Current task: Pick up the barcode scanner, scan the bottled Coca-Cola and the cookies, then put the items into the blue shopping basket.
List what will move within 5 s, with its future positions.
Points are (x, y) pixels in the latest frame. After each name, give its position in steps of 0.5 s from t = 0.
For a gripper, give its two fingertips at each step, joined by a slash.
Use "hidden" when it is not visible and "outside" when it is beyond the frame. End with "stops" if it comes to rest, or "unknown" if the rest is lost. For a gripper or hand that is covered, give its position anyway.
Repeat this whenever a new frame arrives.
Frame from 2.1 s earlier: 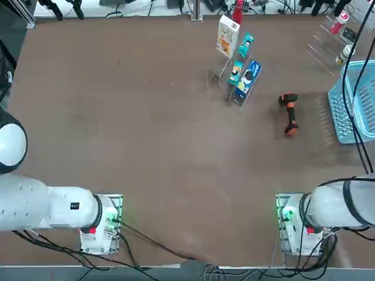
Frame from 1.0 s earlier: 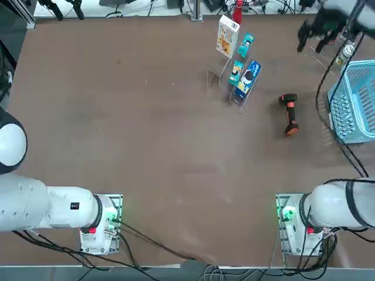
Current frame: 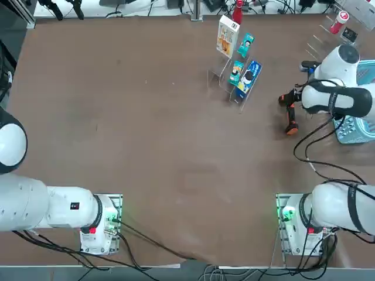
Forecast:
black and orange barcode scanner: (290, 113) (290, 113) (290, 113) (290, 110) (295, 88) (292, 61) (278, 41) (272, 45) (266, 50) (260, 54) (253, 55)
right gripper: (285, 104)/(301, 105) (285, 108)/(299, 109) (286, 112)/(298, 113) (288, 110)/(295, 110) (292, 88)/(299, 88) (289, 60)/(296, 62) (277, 39)/(283, 44) (271, 43)/(276, 49) (265, 48)/(269, 55) (259, 53)/(262, 60) (254, 54)/(257, 61)

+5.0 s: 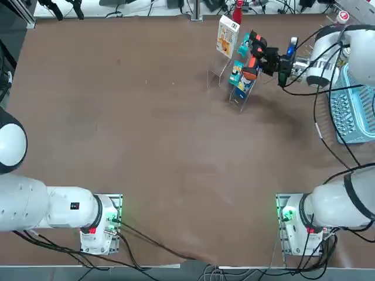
black and orange barcode scanner: (253, 55) (250, 56) (249, 56) (248, 56) (245, 60) (244, 66) (248, 65) (266, 58) (279, 63) (281, 80) (284, 95)
right gripper: (254, 54)/(257, 61) (251, 55)/(254, 62) (250, 55)/(252, 62) (248, 55)/(251, 62) (246, 59)/(248, 67) (244, 65)/(247, 73) (248, 63)/(251, 71) (265, 54)/(269, 60) (275, 59)/(282, 63) (277, 78)/(285, 79) (279, 94)/(287, 95)

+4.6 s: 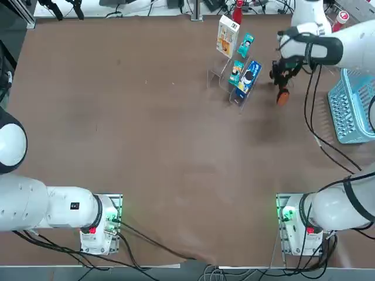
black and orange barcode scanner: (281, 85) (285, 99) (288, 111) (288, 117) stops
right gripper: (277, 83)/(285, 84) (280, 98)/(288, 99) (283, 109)/(291, 110) (282, 114)/(296, 114) (283, 97)/(299, 98) (279, 42)/(298, 43) (263, 11)/(281, 11) (242, 8)/(258, 7) (233, 9)/(250, 7) (228, 10)/(246, 8) (228, 12)/(246, 10)

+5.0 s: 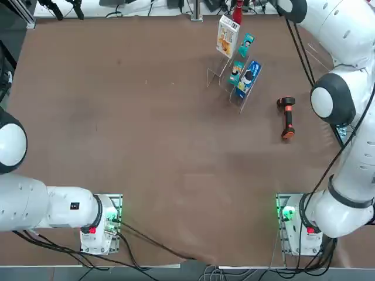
red Coca-Cola bottle: (237, 14) (237, 14) (237, 14) (237, 14) (245, 18) (270, 22) (318, 27) (338, 57) (359, 86) (368, 100) (365, 98)
right gripper: (228, 12)/(246, 10) (230, 11)/(245, 10) (232, 10)/(244, 9) (234, 8)/(243, 8) (243, 8)/(251, 8) (255, 8)/(264, 9) outside outside outside outside (364, 93)/(370, 94)

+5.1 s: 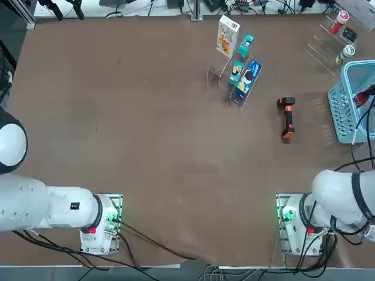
right gripper: (364, 93)/(370, 94) (367, 83)/(374, 95) (366, 39)/(374, 47) (315, 10)/(336, 8) (265, 13)/(285, 7) (242, 19)/(259, 11) (223, 26)/(237, 15) (222, 30)/(235, 18) (223, 30)/(236, 18) (224, 33)/(234, 21) (229, 30)/(236, 20)

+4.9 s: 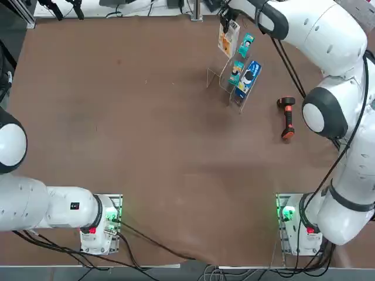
white and orange cookie box: (229, 36) (242, 29) (313, 32) (359, 58) (374, 98) (372, 113) (368, 113) (366, 114) stops
right gripper: (225, 33)/(233, 23) (239, 23)/(247, 13) (314, 21)/(322, 13) (352, 19)/(360, 13) outside outside (369, 111)/(374, 104) (367, 107)/(372, 101) (371, 78)/(374, 84) (354, 40)/(371, 35) (334, 22)/(355, 18)

